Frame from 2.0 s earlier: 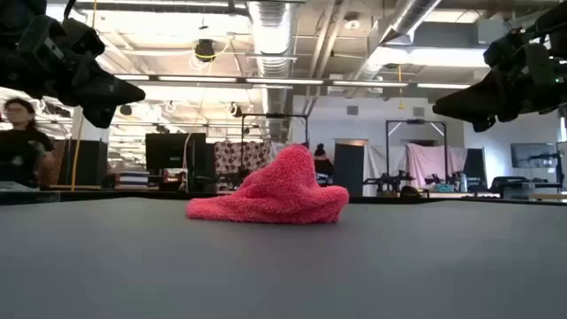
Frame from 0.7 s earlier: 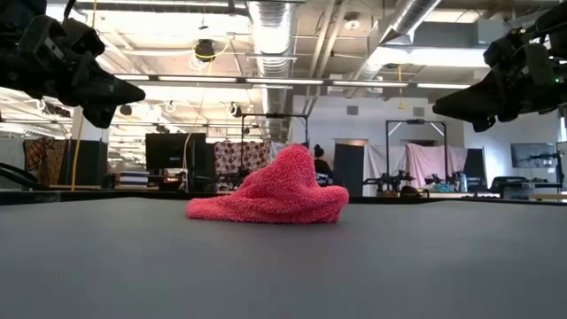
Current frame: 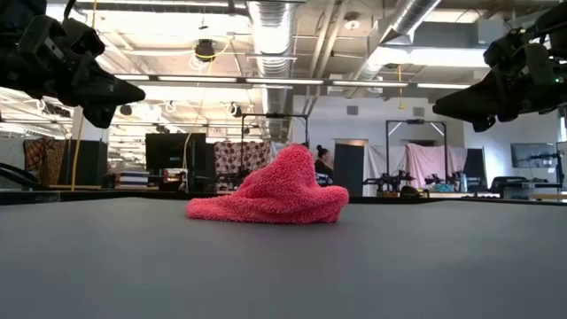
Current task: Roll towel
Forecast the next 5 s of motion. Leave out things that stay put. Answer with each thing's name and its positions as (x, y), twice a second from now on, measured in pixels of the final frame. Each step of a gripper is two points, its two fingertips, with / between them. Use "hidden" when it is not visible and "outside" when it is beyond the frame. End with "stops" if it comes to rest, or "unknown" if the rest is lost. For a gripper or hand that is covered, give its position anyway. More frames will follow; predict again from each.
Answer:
left gripper: (144, 93)/(144, 97) (144, 93)/(144, 97) (144, 93)/(144, 97) (145, 93)/(145, 97) (146, 93)/(146, 97) (152, 104)/(151, 107) (152, 104)/(151, 107) (151, 100)/(150, 103) (155, 86)/(154, 90) (186, 111)/(180, 127) (260, 135)/(243, 164)
right gripper: (433, 106)/(433, 111) (433, 106)/(433, 111) (433, 106)/(433, 111) (433, 105)/(433, 110) (433, 101)/(431, 109) (427, 102)/(428, 113) (426, 97)/(428, 109) (426, 95)/(428, 108) (426, 98)/(428, 111) (426, 102)/(428, 114) (427, 104)/(429, 117)

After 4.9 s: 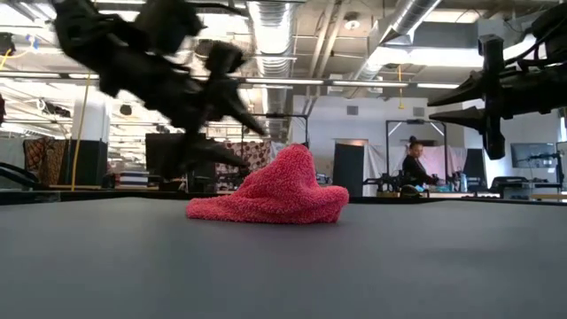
left gripper: (265, 134)/(248, 165) (238, 142)/(225, 161) (206, 183)/(186, 191) (230, 94)/(221, 111) (254, 4)/(256, 31) (225, 100)/(212, 115) (220, 145)/(204, 158) (221, 176)/(204, 189) (209, 189)/(190, 198) (210, 188)/(191, 198) (216, 195)/(194, 205)

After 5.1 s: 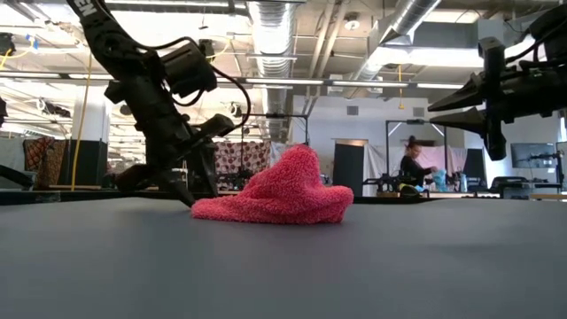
left gripper: (217, 197)/(195, 207) (217, 197)/(200, 206) (217, 196)/(213, 199) (243, 177)/(240, 179) (259, 165)/(255, 167) stops
right gripper: (428, 109)/(429, 121) (427, 110)/(429, 121) (427, 110)/(429, 122) (427, 111)/(429, 123) (416, 120)/(419, 131) (389, 139)/(394, 150) (362, 159)/(368, 169) (335, 181)/(340, 188) (327, 184)/(331, 191) stops

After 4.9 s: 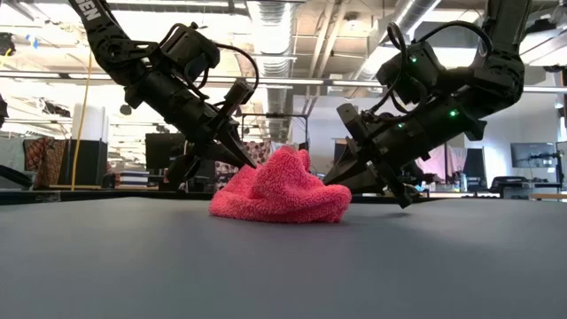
right gripper: (322, 183)/(326, 190) (323, 185)/(329, 193) (300, 183)/(306, 191) (305, 184)/(310, 191) (310, 186)/(315, 192) (315, 185)/(319, 192) (319, 185)/(324, 192) (322, 184)/(327, 192) (319, 184)/(325, 193) (317, 184)/(323, 193) (315, 184)/(322, 193)

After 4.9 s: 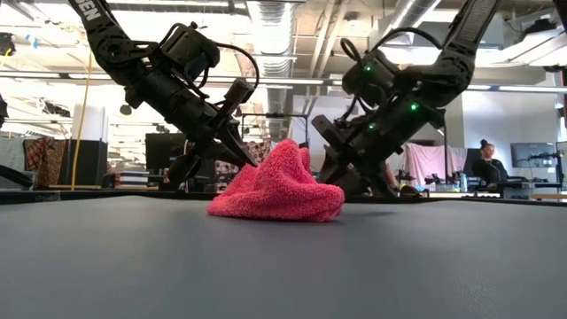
pink towel: (277, 187) (277, 187) (277, 187) (278, 187) (279, 186) (280, 185) (280, 185) (280, 185) (280, 185) (280, 184) (271, 150)
left gripper: (257, 165)/(254, 167) (257, 165)/(254, 167) (257, 165)/(254, 167) (257, 165)/(254, 167) (257, 165)/(254, 167) (257, 165)/(254, 167) (257, 165)/(254, 167) (257, 165)/(254, 167) (257, 165)/(254, 167) (258, 163)/(256, 165) (254, 94)/(252, 97)
right gripper: (315, 183)/(322, 193) (315, 185)/(323, 195) (317, 187)/(323, 195) (321, 188)/(324, 194) (323, 186)/(326, 192) (320, 183)/(325, 193) (317, 181)/(324, 192) (315, 180)/(323, 191) (317, 183)/(322, 190) (317, 182)/(320, 187) (314, 124)/(316, 128)

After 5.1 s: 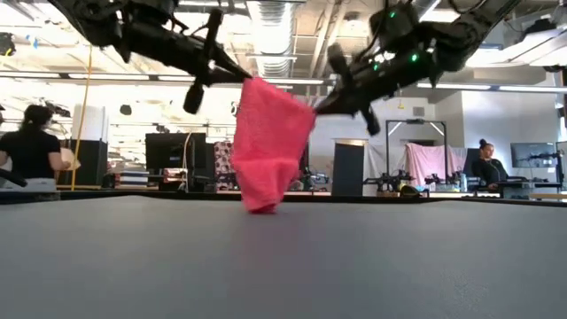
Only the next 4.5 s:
pink towel: (268, 142) (308, 144) (336, 142) (316, 125) (305, 139) (299, 150) (299, 163) (267, 179) (242, 203) (234, 218)
left gripper: (252, 77)/(251, 81) (242, 73)/(240, 77) (233, 70)/(232, 74) (232, 75)/(231, 78) (228, 83)/(227, 87) (225, 91)/(223, 94) (221, 99)/(219, 103) (221, 96)/(220, 100) (222, 91)/(220, 95) (216, 95)/(214, 99)
right gripper: (314, 110)/(315, 113) (319, 95)/(320, 99) (321, 77)/(323, 81) (311, 43)/(313, 46) (305, 46)/(307, 51) (289, 55)/(291, 60) (265, 79)/(269, 83) (262, 121)/(266, 127) (262, 164)/(268, 171) (248, 169)/(275, 193)

